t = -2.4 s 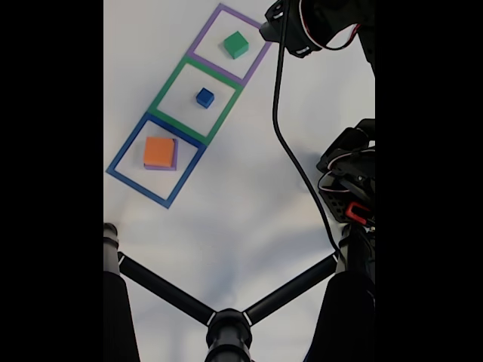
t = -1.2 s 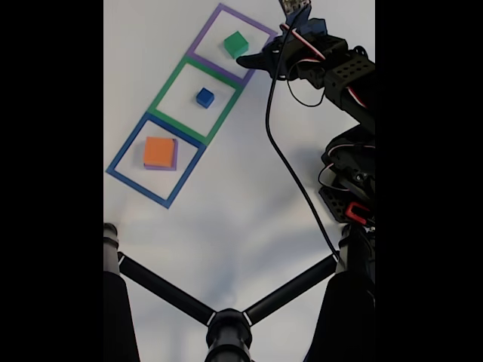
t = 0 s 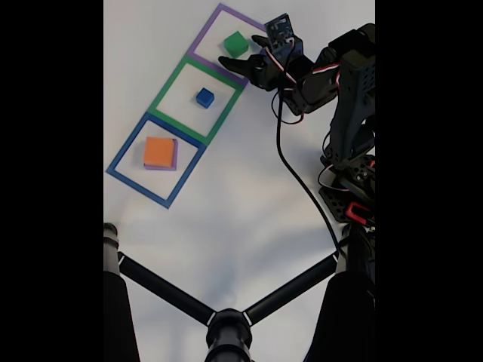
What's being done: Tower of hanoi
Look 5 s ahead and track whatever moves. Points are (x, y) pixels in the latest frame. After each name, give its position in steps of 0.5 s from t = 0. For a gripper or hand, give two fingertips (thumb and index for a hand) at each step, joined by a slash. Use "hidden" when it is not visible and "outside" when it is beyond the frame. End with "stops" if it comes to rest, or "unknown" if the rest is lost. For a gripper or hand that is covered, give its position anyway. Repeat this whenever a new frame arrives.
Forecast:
green cube: (236, 45) (236, 45) (236, 44) (226, 27) (221, 16) (212, 41) (194, 75) (176, 106) (158, 136) (156, 144) (157, 147)
black robot gripper: (219, 59)/(252, 37) (222, 54)/(248, 37) (224, 50)/(244, 38) (215, 35)/(235, 21) (212, 30)/(230, 11) (206, 59)/(221, 37) (189, 94)/(201, 70) (169, 122)/(180, 97) (150, 150)/(158, 124) (147, 160)/(155, 131) (147, 166)/(155, 133)

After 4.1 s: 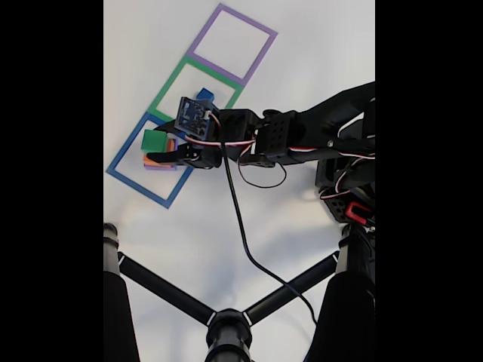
black robot gripper: (146, 155)/(154, 130) (147, 161)/(155, 132) (147, 167)/(155, 134) (165, 131)/(171, 109) (181, 102)/(187, 88) (188, 100)/(199, 82) (195, 99)/(211, 75) (199, 99)/(220, 71) (192, 106)/(213, 78) (189, 111)/(208, 83) (192, 107)/(206, 87)

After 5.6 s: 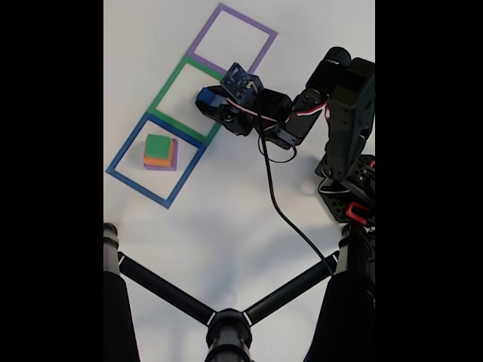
small blue cube: (206, 97) (202, 89) (208, 80) (224, 97) (204, 116) (174, 133) (158, 138) (156, 141) stops
black robot gripper: (196, 102)/(206, 87) (192, 95)/(203, 80) (199, 92)/(211, 72) (213, 111)/(224, 88) (194, 128)/(202, 106) (164, 143)/(170, 122) (148, 148)/(154, 127) (147, 151)/(152, 130) (145, 159)/(151, 131) (139, 157)/(146, 125) (136, 130)/(142, 105)

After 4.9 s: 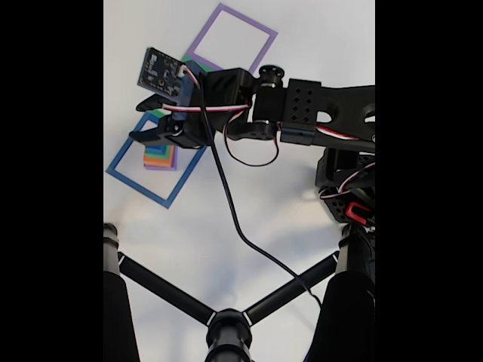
black robot gripper: (129, 135)/(136, 109) (180, 97)/(183, 85) (208, 99)/(212, 89) (243, 117)/(249, 108) (251, 128)/(253, 126) (251, 123)/(253, 124) (250, 117)/(254, 122) stops

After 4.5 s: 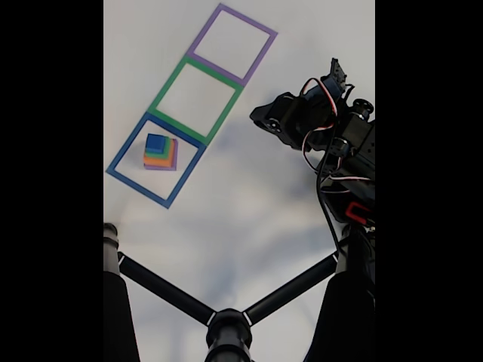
green cube: (157, 148) (157, 148) (156, 148) (156, 148) (160, 140) (182, 89) (213, 26) (216, 28) stops
small blue cube: (155, 143) (154, 143) (154, 143) (154, 143) (157, 135) (179, 83) (211, 17) (215, 18) stops
orange block: (159, 152) (158, 152) (158, 152) (157, 152) (161, 145) (183, 98) (214, 37) (216, 38) stops
large purple block: (161, 155) (160, 155) (160, 155) (160, 155) (163, 151) (186, 106) (215, 46) stops
human hand: outside outside outside (177, 155)/(140, 156) (181, 147)/(144, 154) (200, 91)/(172, 115) (225, 20)/(205, 57) (226, 17)/(203, 60) (215, 8)/(183, 53) outside outside

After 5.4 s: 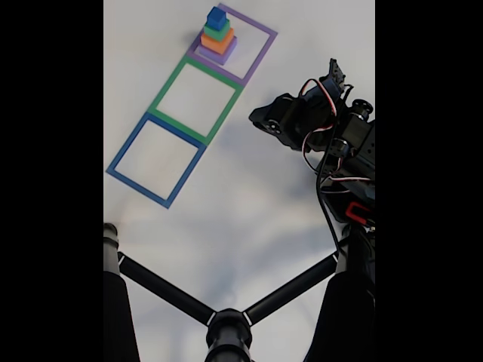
green cube: (217, 29) (223, 24) (229, 19) (235, 16) stops
small blue cube: (217, 18) (223, 14) (229, 10) (235, 6) stops
orange block: (217, 38) (223, 34) (229, 30) (235, 26) stops
large purple block: (218, 47) (224, 42) (229, 38) (234, 34) stops
black robot gripper: (249, 117)/(253, 123) (249, 117)/(253, 123) (249, 117)/(253, 123) (249, 117)/(253, 123) (249, 117)/(253, 123) (249, 117)/(253, 123) (249, 117)/(253, 123) (253, 99)/(256, 103) (259, 68)/(262, 69) (265, 37)/(267, 35) (278, 32)/(284, 27)

